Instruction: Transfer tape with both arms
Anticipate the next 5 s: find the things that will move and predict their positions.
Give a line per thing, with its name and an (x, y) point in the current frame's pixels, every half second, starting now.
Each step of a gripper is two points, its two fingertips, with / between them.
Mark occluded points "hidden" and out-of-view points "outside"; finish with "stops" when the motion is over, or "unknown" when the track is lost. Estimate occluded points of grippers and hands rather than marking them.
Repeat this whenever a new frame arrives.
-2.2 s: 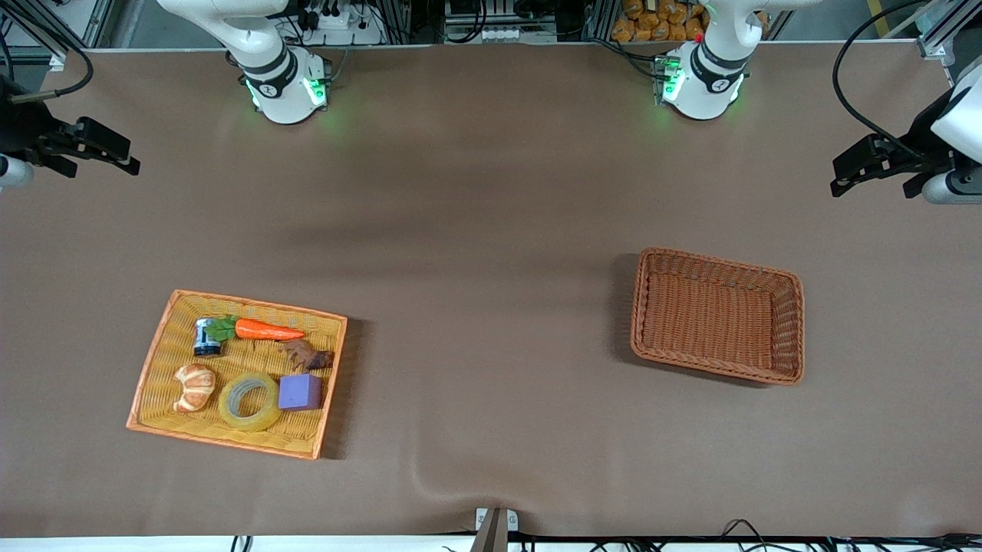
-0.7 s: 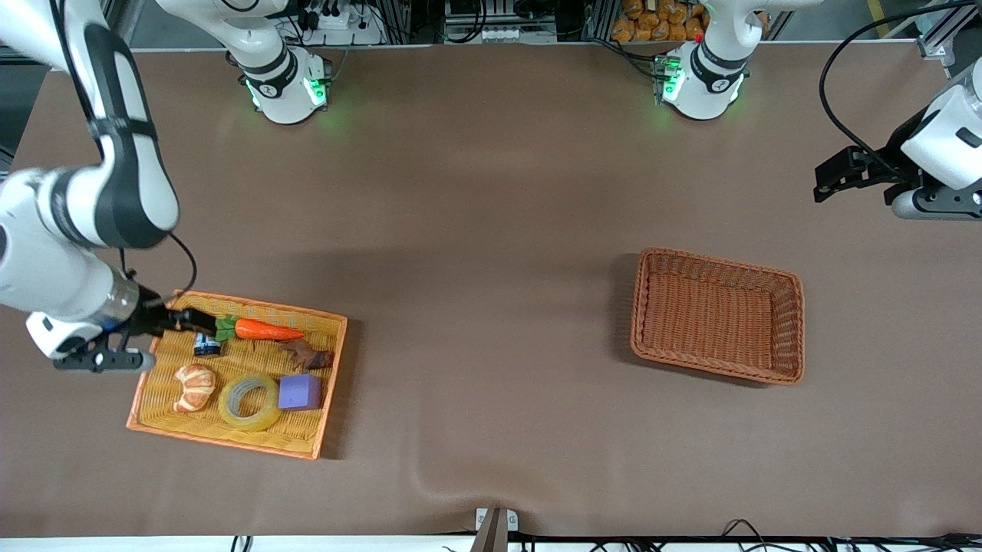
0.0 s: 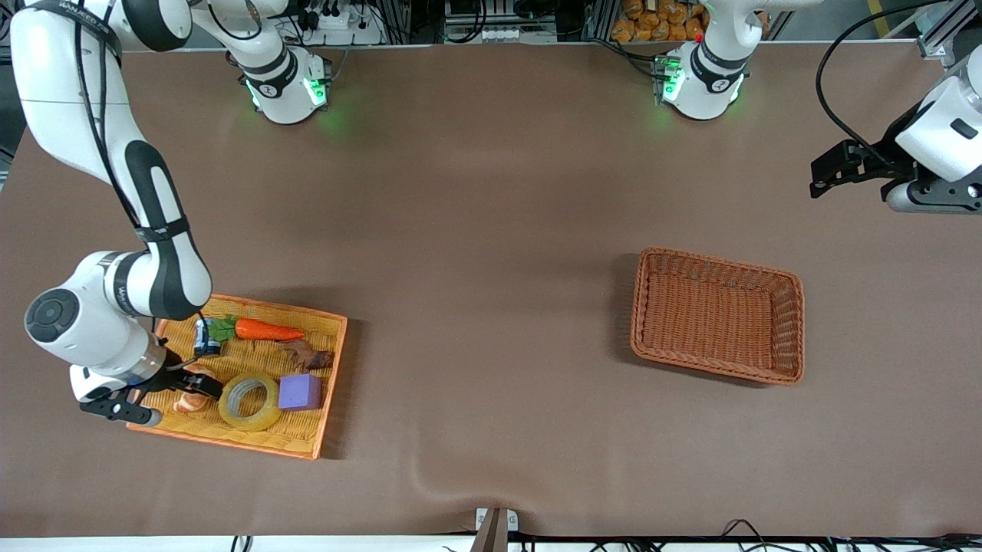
yellow tape roll: (250, 402) (250, 403) (252, 410) (239, 399) (352, 361) (455, 333) (483, 327) stops
robot's left gripper: (815, 193)/(880, 196) (809, 193)/(873, 197) (806, 194)/(871, 197) (806, 194)/(870, 197) (775, 206)/(838, 207) (698, 236)/(756, 237) (639, 251)/(694, 247) (572, 262)/(622, 252) (493, 303)/(536, 289) (487, 319)/(529, 310) (489, 324)/(519, 318)
robot's right gripper: (175, 387)/(215, 396) (209, 400)/(246, 409) (228, 409)/(239, 411) (180, 408)/(192, 407) (317, 377)/(329, 373) (453, 320)/(471, 319) (364, 327)/(411, 322) (198, 327)/(246, 310) (146, 246)/(200, 238) (87, 211)/(143, 210) (65, 198)/(121, 199)

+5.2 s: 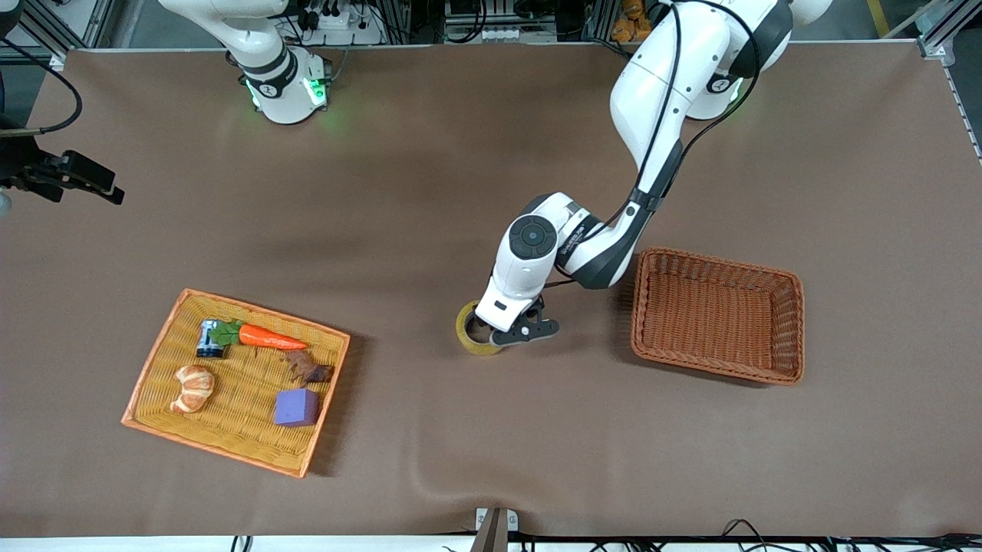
yellow tape roll: (483, 327) (497, 352) (619, 337) (703, 311) (715, 305) stops
robot's left gripper: (489, 325)/(513, 320) (504, 343)/(514, 340) (644, 328)/(655, 324) (732, 303)/(742, 299) (729, 299)/(746, 292) (780, 274)/(832, 259) (822, 238)/(885, 228) (810, 228)/(871, 219) (813, 224)/(875, 216) (806, 223)/(869, 216) (816, 218)/(880, 213)

